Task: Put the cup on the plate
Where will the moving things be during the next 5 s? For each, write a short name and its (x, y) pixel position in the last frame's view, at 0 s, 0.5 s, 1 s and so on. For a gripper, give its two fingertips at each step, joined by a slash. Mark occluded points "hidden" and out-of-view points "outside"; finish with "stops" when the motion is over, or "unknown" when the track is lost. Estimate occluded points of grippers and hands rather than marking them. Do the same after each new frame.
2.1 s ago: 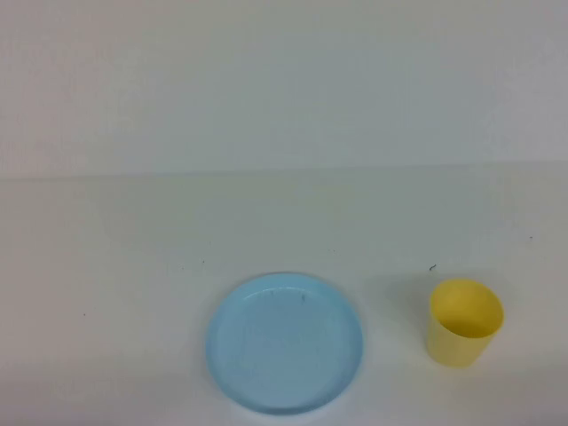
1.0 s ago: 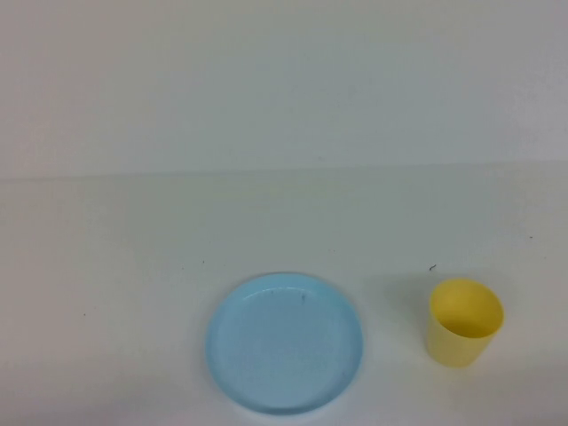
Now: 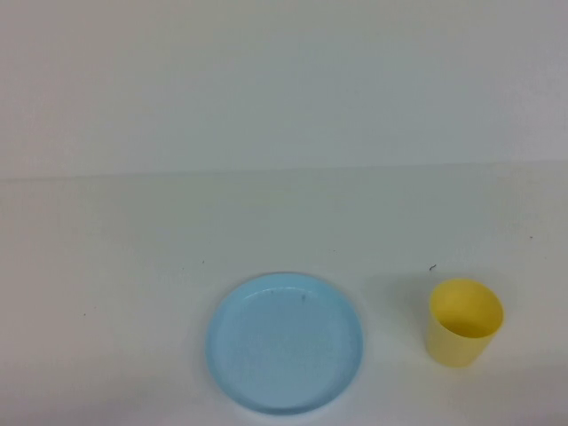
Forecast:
robot's left gripper: outside outside outside outside outside outside (46, 241)/(71, 241) (171, 298)/(199, 304) (198, 312)/(223, 317) (199, 317)/(219, 322) (200, 333)/(220, 338)

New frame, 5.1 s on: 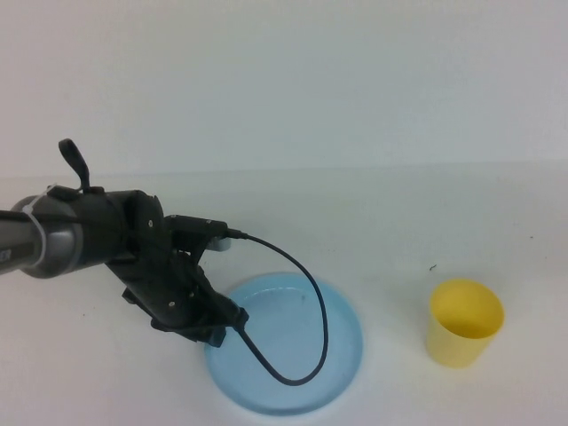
light blue plate: (285, 343) (281, 366) (331, 354) (345, 341) (347, 342) stops
yellow cup: (464, 321) (464, 321) (464, 321) (464, 321) (466, 322) (467, 322) (471, 314) (476, 304) (430, 308) (373, 316) (350, 319)
robot's left gripper: (206, 336)/(222, 340) (221, 340)/(221, 340) (268, 323)/(268, 323) (282, 302)/(285, 303) (258, 227)/(278, 234) (79, 26)/(79, 26) outside outside outside outside outside
robot's right gripper: outside outside outside (559, 309)/outside (539, 300)/(566, 290) (485, 294)/(513, 277) (479, 301)/(510, 282) (490, 301)/(492, 300) (427, 249)/(429, 247) (365, 300)/(367, 299) (368, 299)/(370, 297)

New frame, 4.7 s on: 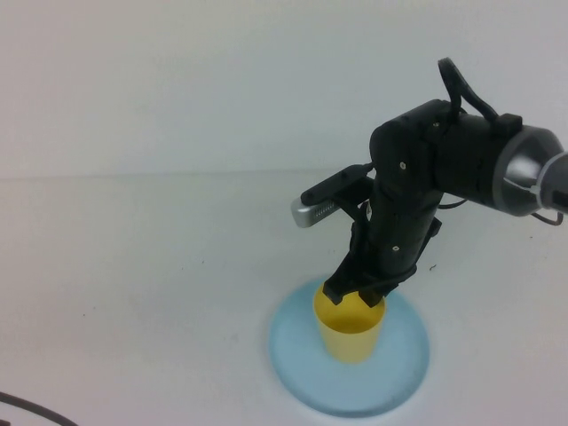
robot's right gripper: (368, 301)/(370, 299) (368, 303)/(370, 301) (362, 309)/(373, 300) (364, 274)/(379, 264) (439, 206)/(450, 198) outside outside outside stops

